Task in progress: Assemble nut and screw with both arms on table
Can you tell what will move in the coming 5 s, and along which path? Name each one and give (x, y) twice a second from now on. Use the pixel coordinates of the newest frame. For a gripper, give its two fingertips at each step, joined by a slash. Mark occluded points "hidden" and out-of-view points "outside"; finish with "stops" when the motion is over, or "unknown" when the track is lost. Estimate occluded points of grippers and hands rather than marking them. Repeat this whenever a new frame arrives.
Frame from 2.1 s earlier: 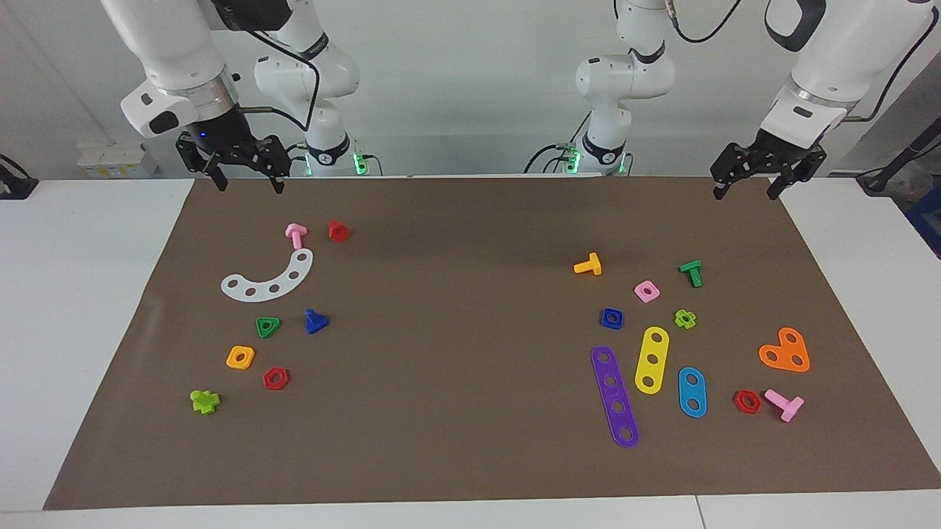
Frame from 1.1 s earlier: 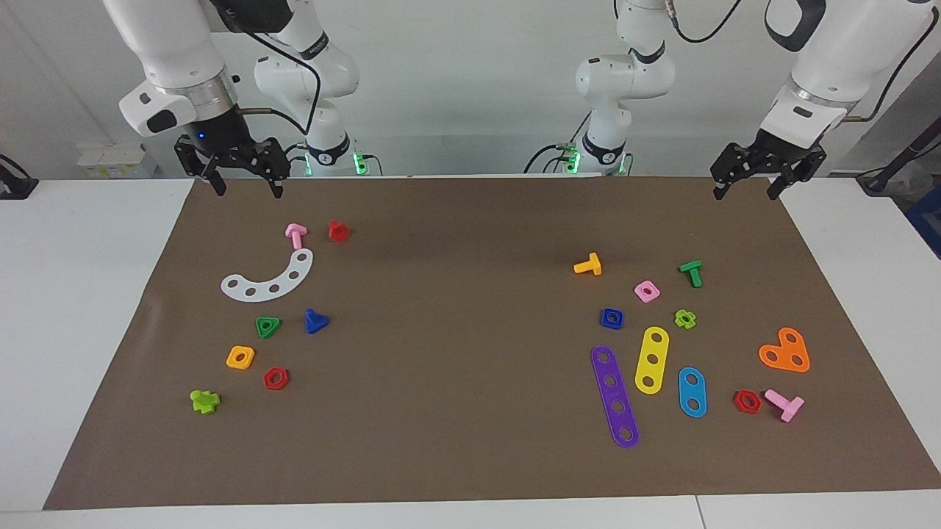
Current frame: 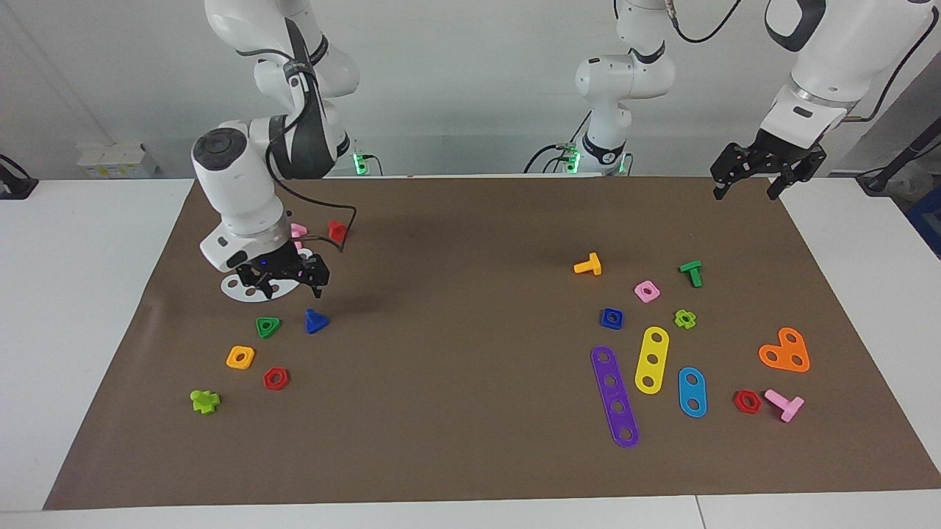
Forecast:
blue triangular-head screw: (316, 322) (316, 322) (316, 322) (316, 322) (342, 317) (430, 296) (466, 290) (483, 298) stops
robot's left gripper: (721, 195)/(772, 194) (721, 195)/(772, 194) (721, 195)/(772, 194) (721, 195)/(772, 194) (721, 195)/(772, 194) (721, 195)/(772, 194) (721, 195)/(772, 194) (721, 195)/(772, 194) (721, 195)/(772, 194) (713, 196)/(764, 196) (648, 230)/(696, 234)
robot's right gripper: (271, 295)/(316, 295) (286, 312)/(327, 309) (292, 317)/(328, 313) (307, 318)/(315, 317) (349, 311)/(358, 311) (423, 290)/(431, 291) (457, 283)/(465, 284) (480, 293)/(487, 294) (470, 289)/(487, 292) (403, 271)/(445, 281) (283, 243)/(329, 252)

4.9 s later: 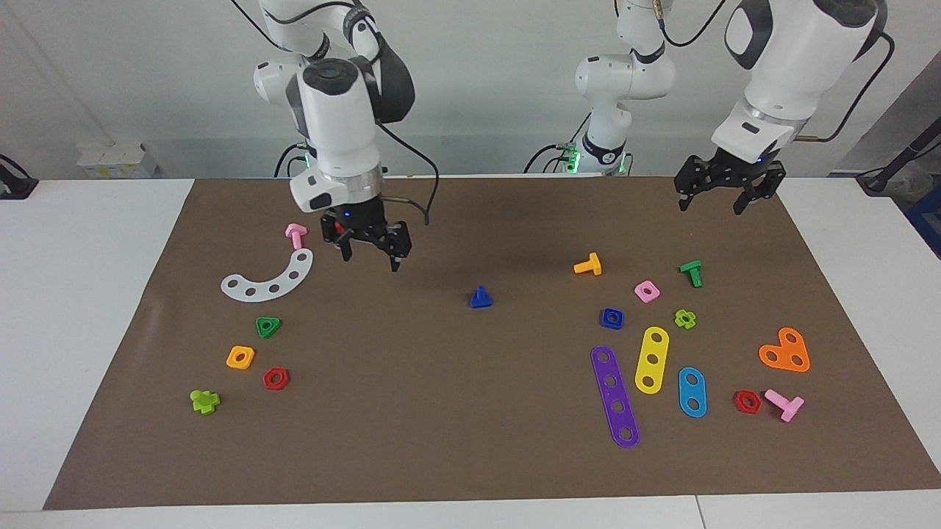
blue square nut: (612, 317) (612, 317) (612, 317) (612, 317) (613, 318) (610, 319) (601, 319) (547, 302) (498, 286) (479, 282) (478, 285)
robot's left gripper: (664, 218)/(713, 222) (598, 282)/(642, 285) (594, 301)/(630, 309) (593, 311)/(624, 323) (598, 310)/(628, 322) (599, 312)/(622, 322) (593, 314)/(612, 320) (539, 300)/(559, 301) (487, 283)/(506, 283) (466, 281)/(485, 280) (466, 283)/(485, 282)
robot's right gripper: (310, 249)/(355, 259) (233, 224)/(283, 231) (220, 211)/(272, 216) (228, 214)/(279, 219) (229, 214)/(280, 218) (230, 210)/(282, 211) stops

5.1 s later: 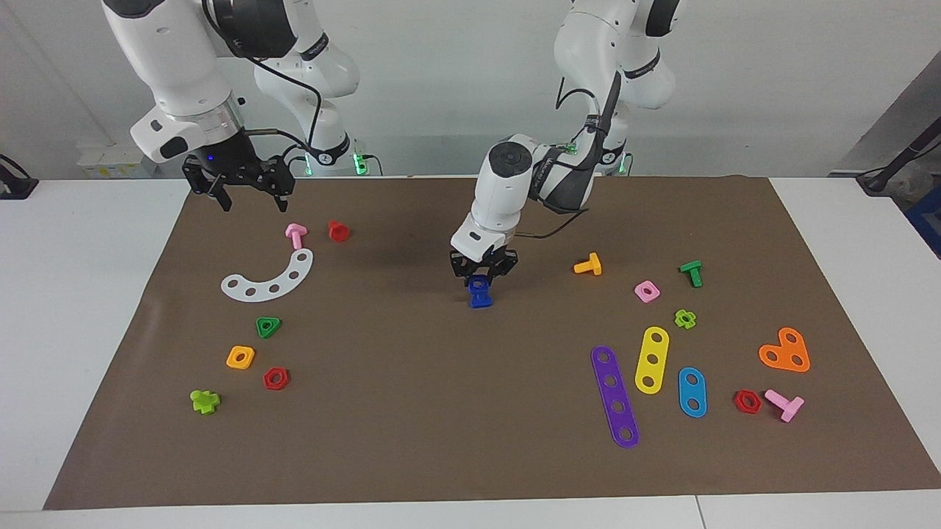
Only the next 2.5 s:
robot's left gripper: (467, 283)/(486, 282) (471, 286)/(490, 285) (471, 287)/(493, 286) (476, 285)/(515, 282) (587, 242)/(630, 239) (658, 216)/(701, 213)

